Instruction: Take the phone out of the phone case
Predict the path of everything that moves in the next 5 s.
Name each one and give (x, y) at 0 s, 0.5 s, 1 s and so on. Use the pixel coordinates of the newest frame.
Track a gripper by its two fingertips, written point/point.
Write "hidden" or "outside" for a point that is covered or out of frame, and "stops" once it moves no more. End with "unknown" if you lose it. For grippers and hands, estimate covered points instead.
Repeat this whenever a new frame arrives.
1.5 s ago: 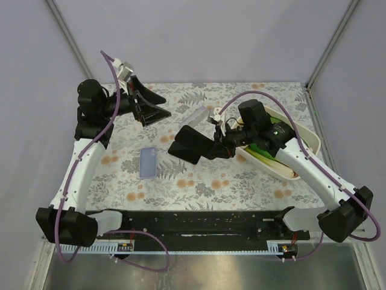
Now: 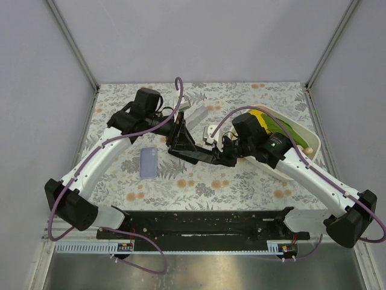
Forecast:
black phone in black case: (198, 153) (200, 154) (200, 154) (199, 152) (199, 151) (200, 148) (201, 144) (201, 140) (202, 135) (203, 131) (204, 127)
left gripper: (197, 151)/(195, 143) (199, 150)/(197, 144) (201, 149)/(198, 143) (201, 146)/(197, 141) (179, 132)/(177, 129) (176, 127)/(174, 123) (179, 125)/(177, 120) (182, 123)/(179, 117) (185, 121)/(182, 114) (188, 119)/(185, 111) (191, 116)/(187, 108)
right gripper: (211, 155)/(210, 161) (213, 155)/(212, 161) (214, 155)/(212, 161) (212, 154)/(211, 160) (211, 155)/(210, 160) (210, 153)/(209, 157) (209, 151)/(209, 153) (208, 148)/(209, 149) (207, 146)/(208, 146) (206, 143)/(208, 142) (206, 141)/(208, 138)

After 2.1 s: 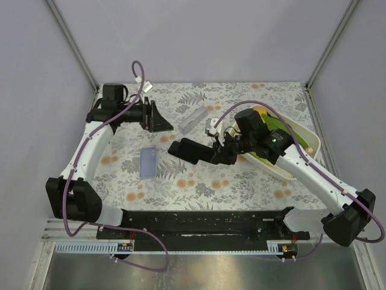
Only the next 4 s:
black phone in black case: (199, 151) (200, 147) (201, 143) (202, 139) (202, 134) (203, 130) (204, 126) (205, 122) (206, 119)
left gripper: (174, 129)/(172, 126) (177, 127)/(175, 123) (180, 124)/(177, 120) (183, 122)/(180, 117) (186, 120)/(183, 113) (189, 118)/(185, 110) (192, 116)/(188, 107) (195, 114)/(190, 104) (197, 112)/(192, 102)
right gripper: (210, 155)/(209, 160) (210, 152)/(209, 156) (209, 150)/(209, 152) (208, 148)/(209, 149) (207, 145)/(208, 145) (206, 143)/(208, 141) (205, 141)/(208, 137) (204, 138)/(208, 133) (204, 137)/(207, 130)

